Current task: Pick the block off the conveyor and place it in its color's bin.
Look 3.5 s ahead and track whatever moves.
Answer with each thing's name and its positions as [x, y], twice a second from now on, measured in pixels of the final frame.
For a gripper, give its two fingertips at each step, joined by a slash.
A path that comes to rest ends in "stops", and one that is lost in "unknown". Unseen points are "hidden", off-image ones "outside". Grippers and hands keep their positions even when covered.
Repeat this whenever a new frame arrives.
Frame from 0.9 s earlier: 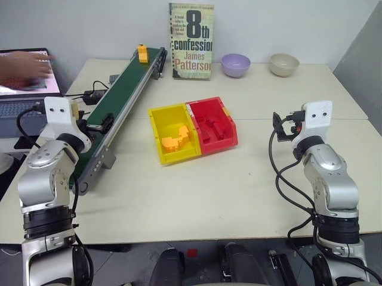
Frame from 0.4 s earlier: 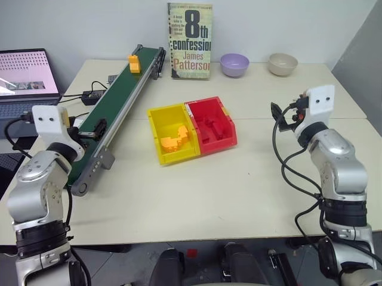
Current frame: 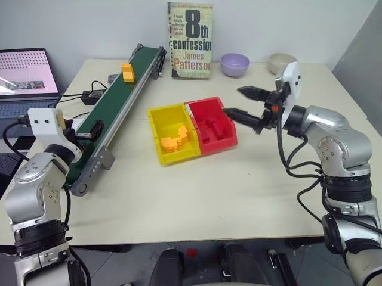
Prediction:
yellow-orange toy block: [128, 73] [118, 86] [106, 102] [91, 118] [76, 133] [130, 115] [165, 120] [169, 131]
left gripper: [69, 120]/[100, 121] [75, 116]/[104, 117] [84, 112]/[112, 115] [77, 122]/[101, 124] [69, 133]/[89, 134] [128, 112]/[145, 117] [165, 102]/[179, 111] [168, 101]/[183, 113]
right gripper: [223, 110]/[237, 89] [208, 123]/[218, 97] [207, 122]/[220, 95] [206, 133]/[215, 104] [204, 143]/[211, 114] [216, 150]/[228, 124] [225, 153]/[244, 129] [226, 153]/[247, 130]

